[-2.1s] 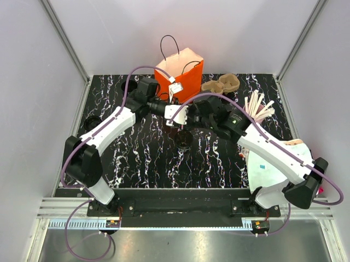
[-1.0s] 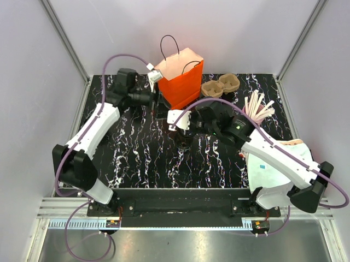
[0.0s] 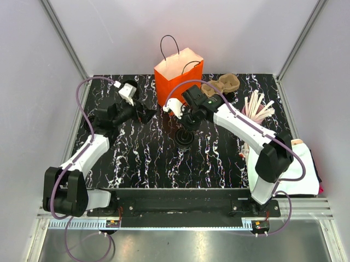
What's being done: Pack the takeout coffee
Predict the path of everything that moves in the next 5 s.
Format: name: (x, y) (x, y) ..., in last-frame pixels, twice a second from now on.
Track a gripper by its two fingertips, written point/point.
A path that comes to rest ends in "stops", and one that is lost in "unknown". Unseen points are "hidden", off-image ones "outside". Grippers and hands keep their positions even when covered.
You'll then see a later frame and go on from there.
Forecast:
robot's left gripper: (143, 103)/(157, 110) (153, 109)/(166, 116) (155, 110)/(168, 118) (157, 110)/(169, 119) (158, 112)/(170, 120) (159, 116)/(170, 123) (163, 119)/(172, 127) (165, 120)/(174, 127) (168, 123)/(174, 129) stops

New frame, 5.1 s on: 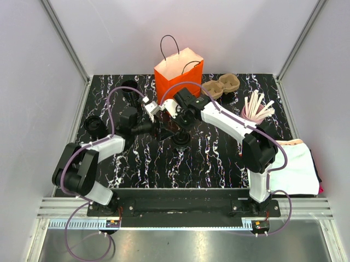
black coffee cup: (181, 141) (176, 140) stops
black cup lid: (181, 138) (176, 138) (175, 138) (175, 138) (175, 136) stops
robot's left gripper: (168, 125)/(174, 133) (162, 129)/(169, 136) (163, 129)/(170, 137) (163, 129)/(171, 137) (163, 128)/(171, 136) (163, 121)/(172, 130) (151, 120)/(161, 128) (154, 123)/(162, 131) (154, 127)/(162, 134) (157, 130)/(165, 137) (158, 130)/(166, 137)
robot's right gripper: (184, 131)/(184, 131) (178, 131)/(178, 131) (178, 131)/(178, 131) (175, 134)/(179, 126) (175, 131)/(182, 119) (183, 126)/(191, 119) (177, 129)/(184, 126) (176, 133)/(184, 131) (175, 132)/(182, 132) stops

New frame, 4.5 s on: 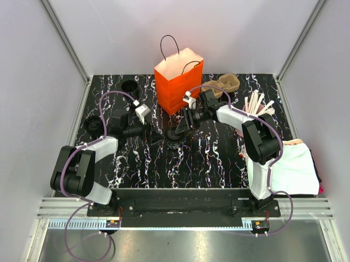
black coffee cup: (174, 139) (173, 139) (175, 137) (176, 136) (178, 134) (178, 134) (180, 134) (181, 134) stops
black cup lid: (174, 135) (174, 134) (175, 133) (177, 132) (178, 131) (178, 131) (180, 131) (181, 131) stops
robot's left gripper: (157, 130)/(165, 137) (158, 130)/(166, 137) (158, 129)/(165, 136) (161, 125)/(168, 129) (165, 128)/(170, 130) (168, 129)/(170, 129) (170, 128)/(171, 128) (172, 129)/(173, 129) (173, 128)/(175, 129) stops
robot's right gripper: (176, 133)/(180, 132) (177, 133)/(180, 133) (178, 130)/(182, 130) (180, 129)/(184, 128) (180, 129)/(184, 128) (181, 128)/(185, 127) (181, 128)/(185, 127) (183, 129)/(187, 128) stops

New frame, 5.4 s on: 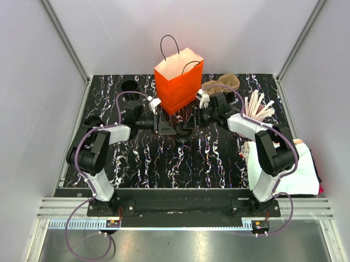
black cup lid: (183, 130) (186, 129) (187, 128) (187, 128) (187, 128) (188, 128) stops
robot's left gripper: (174, 132)/(176, 132) (176, 131)/(178, 131) (175, 134)/(178, 134) (175, 130)/(178, 130) (176, 129)/(179, 129) (179, 128)/(180, 128) (180, 129)/(181, 129) (180, 130)/(183, 130) (184, 136)/(186, 137) (179, 133)/(182, 132) (181, 132)/(184, 131)
robot's right gripper: (185, 127)/(189, 126) (189, 126)/(193, 127) (190, 126)/(194, 126) (190, 126)/(194, 126) (190, 126)/(194, 126) (191, 125)/(195, 125) (192, 125)/(196, 126) stops

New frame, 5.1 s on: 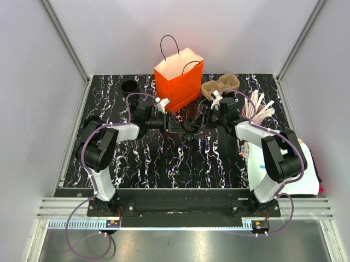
black coffee cup: (189, 131) (189, 131) (190, 131) (191, 129) (193, 127) (196, 125) (198, 124) (199, 124) (194, 127) (183, 134) (178, 135)
black cup lid: (190, 126) (191, 126) (191, 126) (192, 125) (194, 123) (197, 120) (199, 119) (200, 120) (195, 124) (183, 131) (178, 131)
robot's left gripper: (181, 132)/(184, 131) (180, 134)/(183, 133) (181, 131)/(185, 129) (183, 129)/(185, 129) (185, 128)/(187, 128) (189, 126)/(191, 125) (192, 126)/(194, 125) (191, 143)/(192, 143) (179, 126)/(183, 126) (174, 121)/(182, 124) (165, 121)/(172, 124)
robot's right gripper: (194, 124)/(198, 124) (194, 123)/(198, 124) (194, 123)/(198, 124) (195, 122)/(199, 123) (197, 121)/(201, 122) (200, 119)/(204, 119) (202, 117)/(207, 118) (203, 116)/(207, 117) (202, 119)/(206, 120) (184, 126)/(188, 125) (177, 127)/(180, 126)

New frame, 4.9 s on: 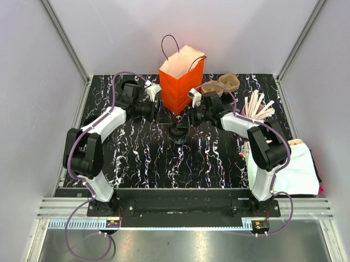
black coffee cup: (178, 135) (177, 136) (177, 137) (178, 136) (179, 136) (187, 129) (190, 130) stops
black cup lid: (178, 131) (177, 133) (177, 134) (178, 133) (179, 133) (187, 129) (191, 129) stops
robot's left gripper: (165, 120)/(172, 122) (165, 128)/(172, 130) (168, 130)/(174, 131) (172, 131)/(175, 131) (172, 131)/(175, 130) (174, 136)/(176, 136) (173, 136)/(177, 136) (172, 134)/(177, 135) (169, 133)/(174, 135) stops
robot's right gripper: (178, 126)/(181, 125) (176, 127)/(179, 125) (176, 128)/(179, 127) (177, 128)/(180, 126) (177, 127)/(180, 125) (172, 121)/(176, 119) (189, 119)/(196, 112) (207, 117)/(213, 107) (210, 107)/(214, 98) (207, 104)/(209, 98) (207, 103)/(207, 103)

